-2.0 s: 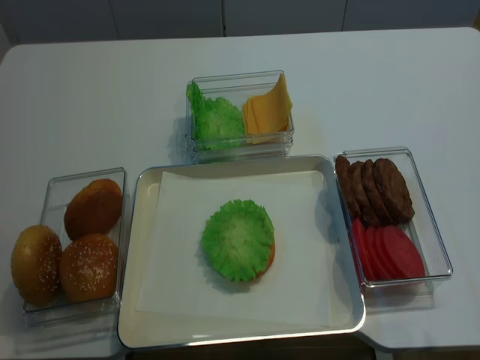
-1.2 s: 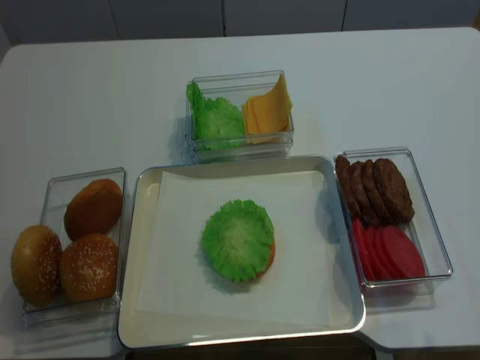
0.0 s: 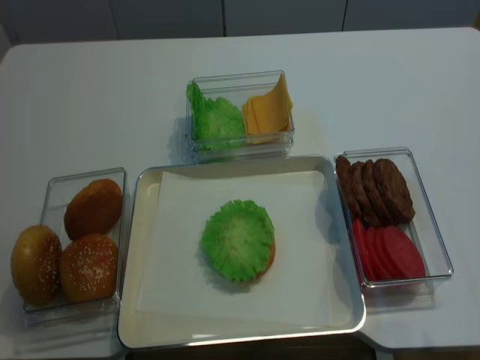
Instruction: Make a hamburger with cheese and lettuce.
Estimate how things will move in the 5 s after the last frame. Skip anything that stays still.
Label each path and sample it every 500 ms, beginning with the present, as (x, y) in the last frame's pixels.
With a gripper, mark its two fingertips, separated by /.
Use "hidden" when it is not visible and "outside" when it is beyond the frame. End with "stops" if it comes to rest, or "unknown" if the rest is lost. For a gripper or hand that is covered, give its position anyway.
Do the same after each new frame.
black robot gripper: outside outside outside outside outside (386, 251)/(414, 253) (361, 242)/(388, 244) (350, 241)/(376, 242) (349, 244)/(373, 245) (348, 248)/(370, 248) (349, 248)/(370, 248)

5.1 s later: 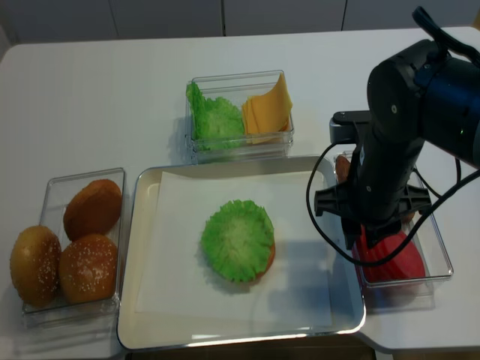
red tomato slice: (362, 250) (362, 250) (362, 250) (363, 250) (363, 250) (364, 250) (362, 238) (361, 229) (355, 203) (336, 191) (315, 179)
black robot gripper: (349, 248)/(371, 247) (350, 248)/(371, 248) (351, 250)/(369, 249) (353, 251)/(368, 250) (356, 250)/(367, 249) (359, 249)/(366, 249) (355, 231)/(361, 231) (356, 220)/(363, 219) (351, 194)/(358, 193) (332, 182)/(339, 181) (312, 172)/(319, 170)

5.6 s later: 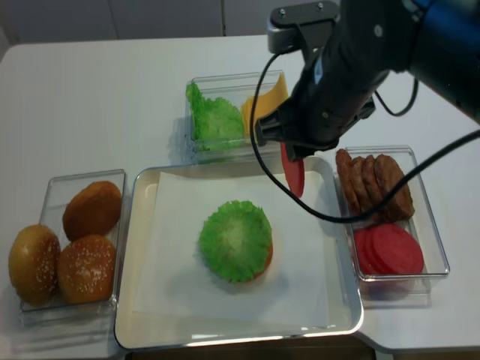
red tomato slice: (293, 166) (277, 184) (261, 201) (264, 203) (266, 205) (264, 190) (258, 200) (259, 204) (259, 207) (259, 209) (257, 212)
black robot gripper: (289, 160)/(296, 158) (273, 182)/(281, 179) (257, 204)/(265, 200) (259, 206)/(267, 202) (261, 209)/(269, 205) (259, 193)/(266, 189) (253, 204)/(262, 199) (253, 208)/(262, 202) (252, 211)/(263, 205) (250, 214)/(263, 207) (244, 220)/(264, 207)

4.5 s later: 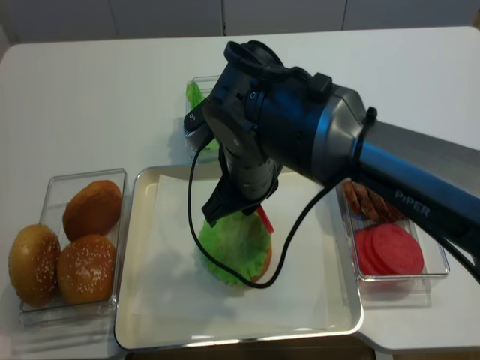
red tomato slice: (259, 209) (257, 211) (255, 214) (245, 236) stops
black robot gripper: (250, 214)/(263, 207) (244, 220)/(264, 207) (239, 225)/(265, 208) (226, 240)/(260, 216) (216, 247)/(252, 223) (220, 234)/(255, 211) (238, 194)/(272, 171) (302, 147)/(323, 132) (395, 151)/(382, 141) (459, 214)/(469, 215) outside

